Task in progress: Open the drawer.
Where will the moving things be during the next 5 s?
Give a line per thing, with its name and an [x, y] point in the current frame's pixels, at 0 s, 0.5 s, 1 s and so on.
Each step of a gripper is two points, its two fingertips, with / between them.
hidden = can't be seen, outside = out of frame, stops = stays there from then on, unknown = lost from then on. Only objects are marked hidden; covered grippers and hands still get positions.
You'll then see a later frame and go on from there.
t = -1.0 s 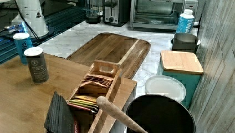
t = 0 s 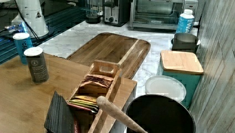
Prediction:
black robot gripper: outside outside [92, 31]/[109, 25] [90, 41]/[107, 34] [87, 51]/[105, 43] [87, 63]/[103, 55] [88, 67]/[104, 60] [88, 68]/[105, 62] [88, 68]/[104, 61] [89, 68]/[105, 61] [90, 67]/[106, 62]

